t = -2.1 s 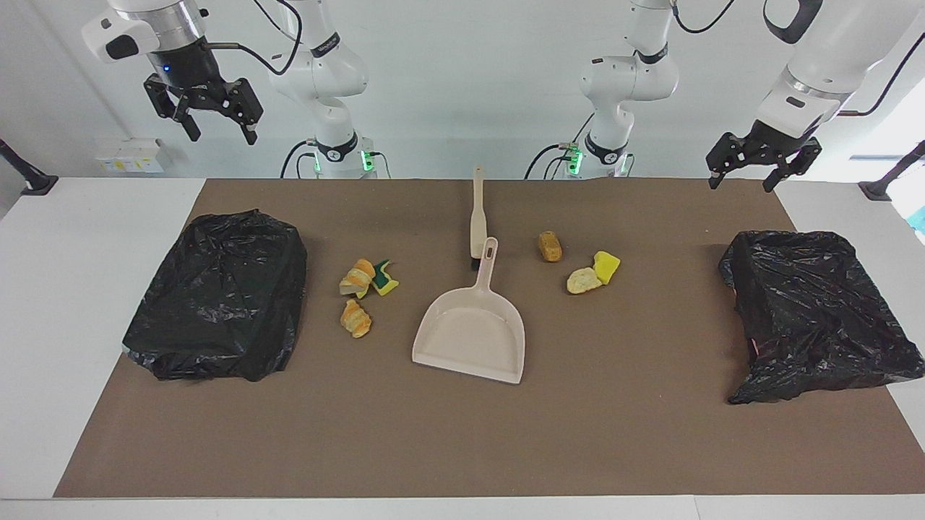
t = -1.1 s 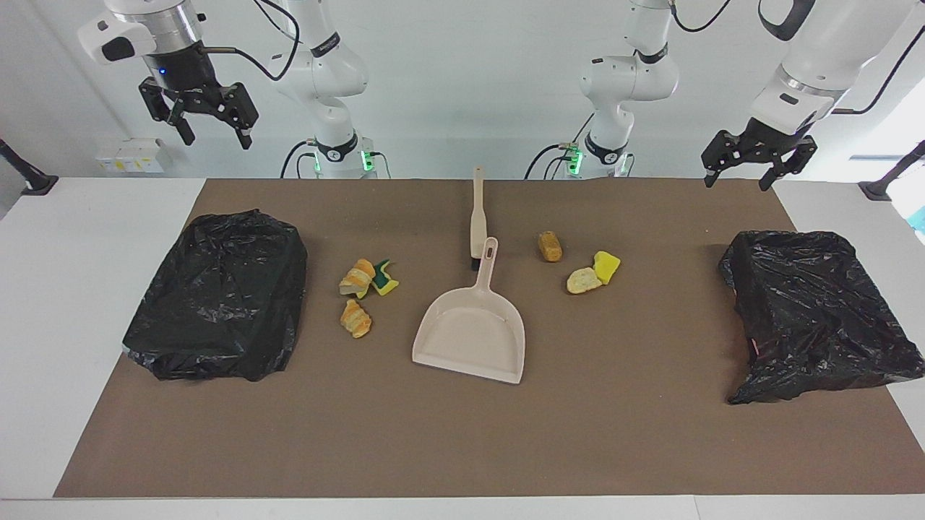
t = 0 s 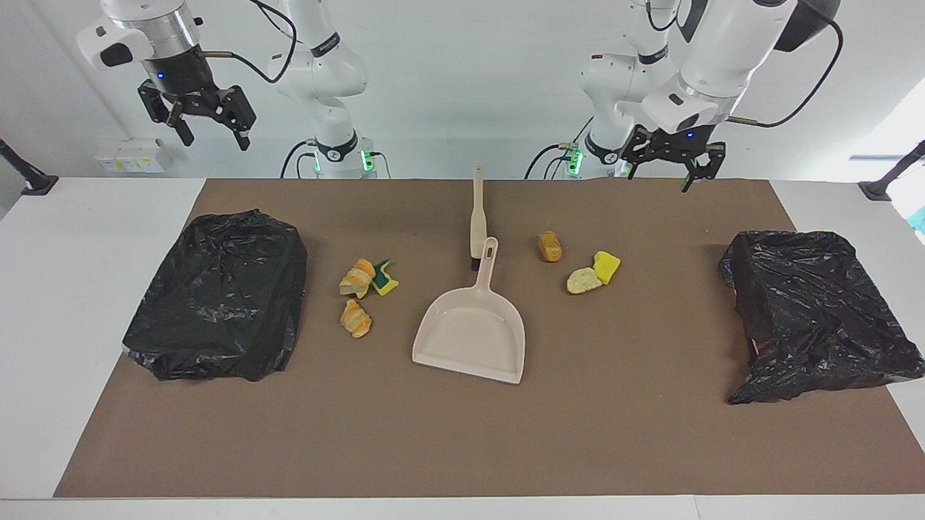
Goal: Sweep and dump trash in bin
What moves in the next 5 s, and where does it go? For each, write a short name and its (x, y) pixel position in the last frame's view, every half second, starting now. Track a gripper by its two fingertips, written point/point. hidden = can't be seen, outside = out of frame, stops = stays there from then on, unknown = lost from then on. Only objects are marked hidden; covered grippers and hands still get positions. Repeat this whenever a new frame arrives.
beige hand brush: (478, 224) (478, 224) (478, 224) (478, 224) (478, 224) (476, 225) (471, 227) (498, 217) (541, 226) (586, 247) (623, 257)
robot's left gripper: (633, 177)/(682, 188) (563, 182)/(607, 193) (502, 181)/(541, 191) (468, 189)/(502, 197) (461, 191)/(494, 199) (468, 194)/(490, 199) (474, 196)/(484, 198) (488, 183)/(498, 183) (526, 186)/(536, 184) (572, 207)/(583, 206) (607, 217)/(618, 216)
robot's right gripper: (191, 142)/(243, 147) (191, 142)/(243, 147) (191, 143)/(243, 148) (194, 142)/(245, 147) (197, 140)/(247, 145) (200, 136)/(250, 141) (201, 136)/(252, 141) (204, 137)/(254, 142) (208, 139)/(258, 144) (293, 166)/(342, 170) (388, 226)/(431, 234)

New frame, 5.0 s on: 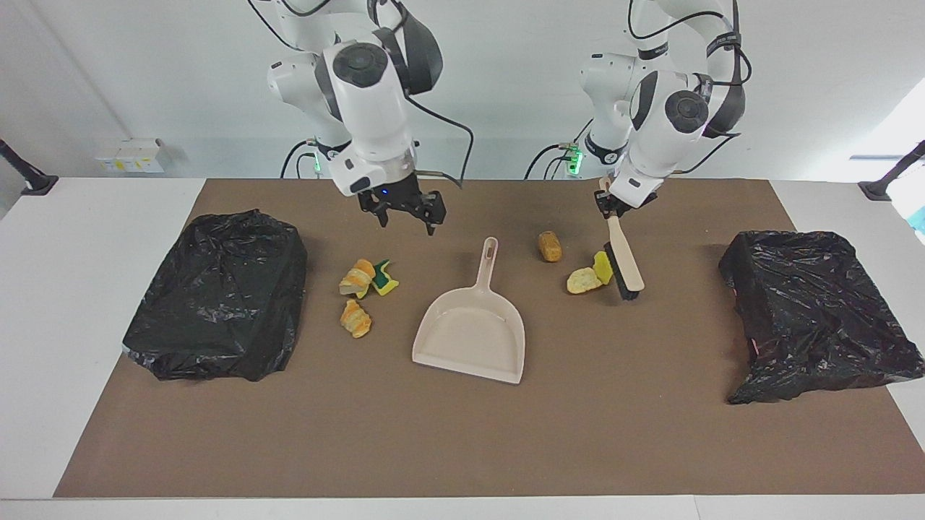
beige hand brush: (623, 257) (636, 250) (621, 245) (604, 242) (593, 240) (583, 237) (579, 238) (575, 244) (565, 249) (533, 243) (506, 235)
beige dustpan: (471, 326) (471, 326) (471, 326) (469, 325) (448, 307) (434, 260) (443, 234) (462, 237) (480, 245) stops
brown bread roll: (549, 246) (549, 246) (549, 246) (549, 246) (549, 246) (548, 246) (548, 246) (548, 246) (543, 245) (509, 245) (465, 250)
yellow and green sponge: (606, 266) (606, 266) (601, 266) (593, 267) (586, 268) (576, 266) (572, 266) (567, 270) (554, 274) (520, 273) (483, 270)
pale pastry: (582, 280) (582, 280) (582, 281) (582, 284) (581, 287) (577, 287) (574, 289) (569, 294) (561, 301) stops
robot's left gripper: (607, 217)/(617, 216) (617, 214)/(627, 212) (601, 212)/(610, 209) (578, 211)/(587, 208) (572, 212)/(581, 209) (555, 206)/(564, 203) (555, 212)/(563, 210) (551, 221)/(560, 218) (546, 221)/(555, 219) (515, 213)/(524, 212) (491, 197)/(501, 198)
robot's right gripper: (387, 225)/(430, 233) (456, 264)/(493, 277) (465, 263)/(501, 276) (480, 266)/(494, 270) (444, 256)/(459, 256) (383, 196)/(396, 189) (373, 202)/(381, 192) (405, 217)/(410, 207) (424, 229)/(429, 219) stops

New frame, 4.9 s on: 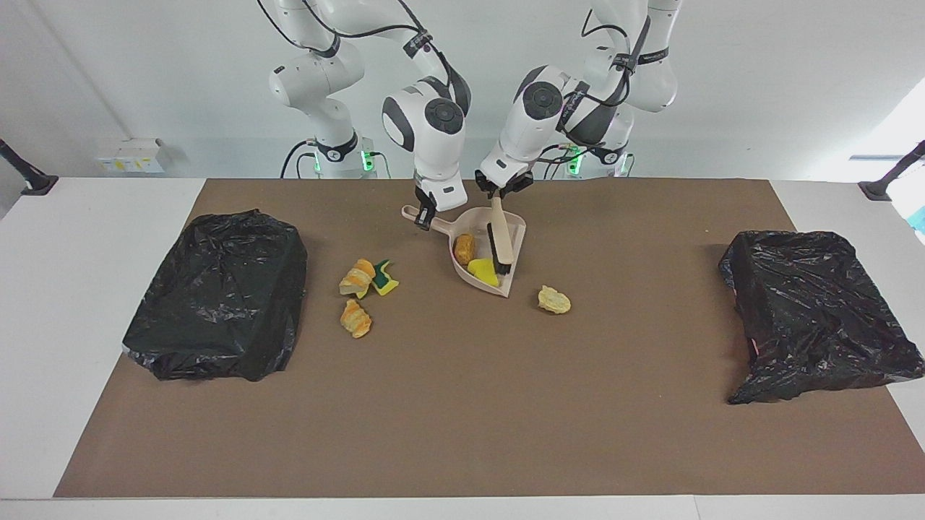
beige hand brush: (500, 233) (543, 263) (556, 288) (523, 280) (519, 260) (561, 266) (559, 255) (540, 238) (512, 224) stops
beige dustpan: (483, 247) (483, 248) (483, 250) (483, 250) (483, 250) (483, 250) (457, 241) (373, 231) (245, 227) (186, 243) (175, 243)
brown bread roll: (464, 250) (467, 251) (467, 251) (467, 251) (467, 247) (468, 247) (440, 236) (356, 224) (229, 219) (176, 232) (196, 240)
yellow and green sponge: (483, 270) (484, 273) (483, 274) (483, 274) (473, 269) (472, 269) (443, 260) (353, 251) (216, 246) (159, 262) (175, 264)
pale pastry: (554, 299) (552, 299) (542, 288) (523, 263) (499, 237) (499, 237) (475, 228) (396, 218) (276, 216) (230, 232) (231, 237)
robot's left gripper: (489, 197)/(499, 197) (535, 223)/(546, 224) (577, 273)/(588, 275) (541, 247)/(550, 251) (528, 227)/(538, 231) (561, 226)/(572, 228) (553, 217)/(564, 217) (524, 200)/(534, 199) (497, 188)/(506, 188) (491, 193)/(520, 190) (535, 221)/(568, 215)
robot's right gripper: (425, 229)/(430, 219) (425, 229)/(430, 219) (425, 229)/(430, 219) (425, 229)/(430, 219) (425, 229)/(430, 219) (425, 229)/(431, 219) (402, 214)/(409, 205) (314, 195)/(324, 185) (179, 183)/(193, 174) (105, 193)/(120, 184) (86, 201)/(97, 190)

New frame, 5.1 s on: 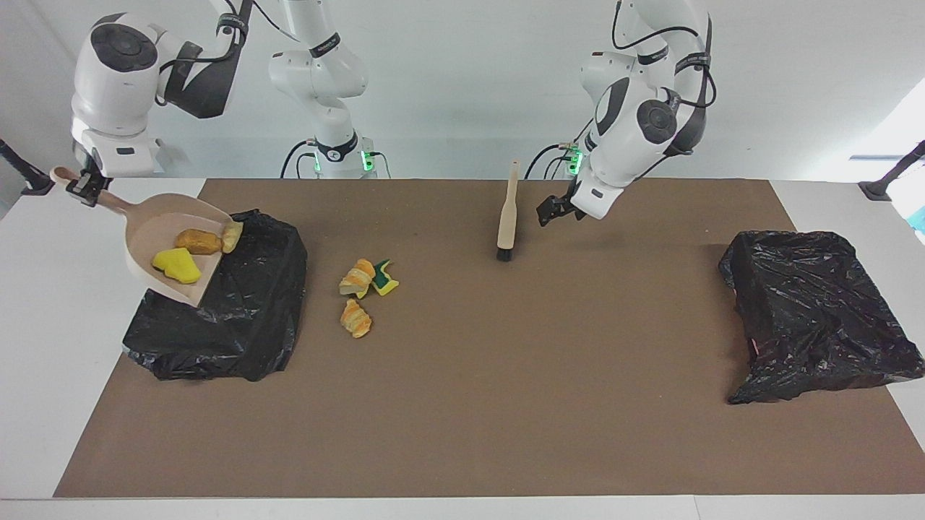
beige dustpan: (175, 243) (171, 243) (178, 241) (248, 222) (312, 239) (374, 269) (467, 330) (515, 352) (521, 349) stops
brown bread roll: (199, 241) (231, 257) (240, 273) stops
yellow and green sponge: (178, 264) (217, 274) (230, 295) (246, 303) stops
pale pastry: (231, 237) (260, 247) stops
robot's left gripper: (543, 224)/(576, 218) (623, 239)/(664, 242) (696, 227)/(742, 231) (712, 204)/(759, 203) stops
robot's right gripper: (87, 202)/(97, 191) (87, 207)/(95, 194) (99, 206)/(104, 193) (175, 177)/(184, 165) (254, 171)/(267, 163) (341, 200)/(357, 196) (458, 263)/(473, 263) (506, 288)/(520, 288) (505, 285)/(532, 285) (497, 247)/(538, 245) (492, 188)/(530, 187)

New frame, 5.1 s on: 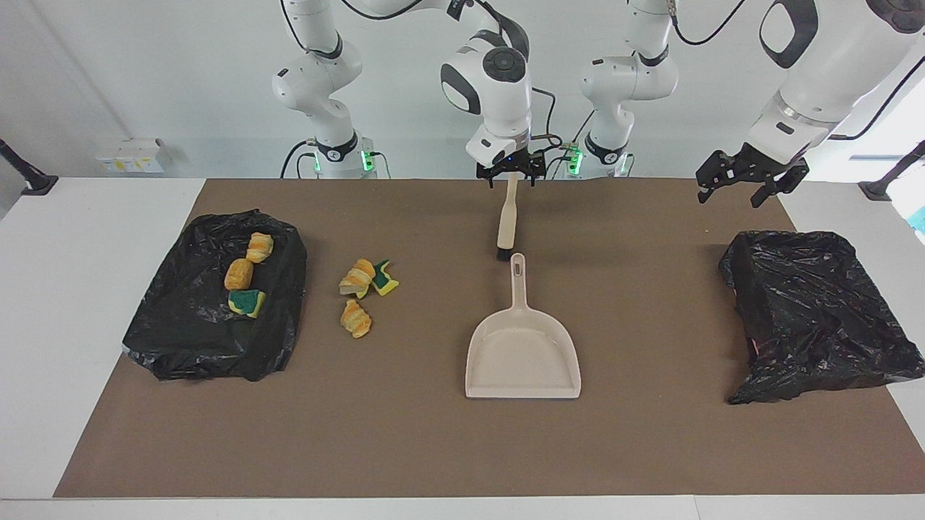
beige hand brush: (507, 221) (507, 221) (507, 220) (505, 216) (489, 208) (451, 196) (398, 216) (341, 255) (334, 270) (351, 266) (369, 263)
beige dustpan: (522, 348) (522, 348) (522, 348) (522, 348) (522, 348) (522, 348) (526, 352) (529, 355) (503, 307) (480, 289) (473, 282)
striped croissant: (357, 277) (357, 277) (357, 277) (357, 277) (357, 277) (357, 277) (357, 277) (357, 278) (354, 280) (370, 273) (388, 270)
yellow and green sponge: (383, 279) (383, 279) (383, 279) (383, 279) (383, 279) (383, 279) (383, 279) (383, 279) (383, 279) (393, 277) (412, 273)
robot's left gripper: (704, 199)/(753, 203) (645, 217)/(694, 226) (571, 253)/(616, 260) (519, 275)/(560, 279) (503, 275)/(541, 276) (511, 279)/(525, 279) (517, 281)/(530, 282) (572, 292)/(584, 299) (573, 277)/(579, 289) (546, 256)/(551, 267) (534, 248)/(538, 258)
robot's right gripper: (494, 186)/(531, 184) (493, 188)/(527, 188) (491, 187)/(524, 186) (503, 189)/(512, 189) (491, 176)/(500, 177) (450, 156)/(460, 157) (394, 178)/(404, 180) (337, 214)/(348, 215) (331, 229)/(341, 230) (349, 228)/(360, 228) (367, 225)/(377, 225)

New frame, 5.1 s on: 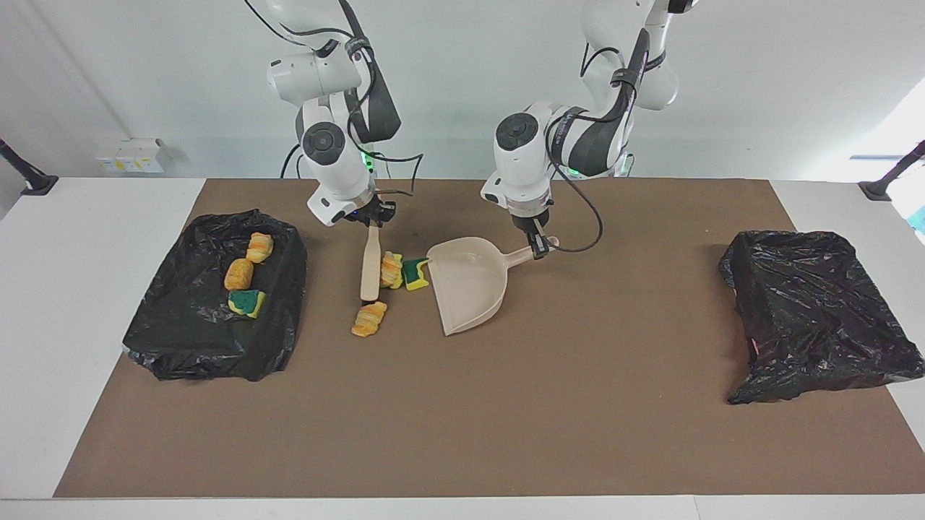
beige hand brush: (371, 263) (422, 256) (404, 256) (355, 281) (377, 291) (433, 277) (435, 268) (416, 240) (413, 190) (451, 206) (465, 215)
beige dustpan: (473, 282) (468, 276) (465, 278) (471, 287) (473, 291) (471, 290) (474, 292) (497, 299) (540, 304) (600, 296) (669, 282)
striped croissant: (390, 270) (442, 259) (450, 267) (455, 275) (463, 280) (476, 284) (494, 296) (515, 308) (559, 316) (620, 311) (689, 298)
striped croissant: (369, 318) (369, 318) (369, 318) (370, 317) (395, 310) (451, 292) (466, 288) (483, 299) (525, 302) (584, 295) (652, 279)
yellow and green sponge: (415, 273) (465, 261) (474, 268) (480, 275) (482, 278) (479, 272) (482, 269) (498, 285) (542, 291) (604, 283) (672, 269)
robot's left gripper: (534, 248)/(538, 258) (528, 246)/(532, 256) (525, 249)/(529, 258) (534, 254)/(540, 264) (537, 255)/(542, 265) (531, 252)/(537, 262) (534, 258)/(539, 268) (557, 272)/(562, 283) (613, 287)/(618, 299) (676, 286)/(681, 299) (765, 274)/(771, 286)
robot's right gripper: (370, 224)/(380, 224) (419, 216)/(428, 215) (402, 209)/(412, 209) (328, 246)/(339, 245) (357, 252)/(367, 250) (425, 239)/(435, 236) (426, 231)/(436, 229) (401, 209)/(412, 208) (411, 145)/(422, 145) (448, 170)/(458, 170) (459, 182)/(469, 181)

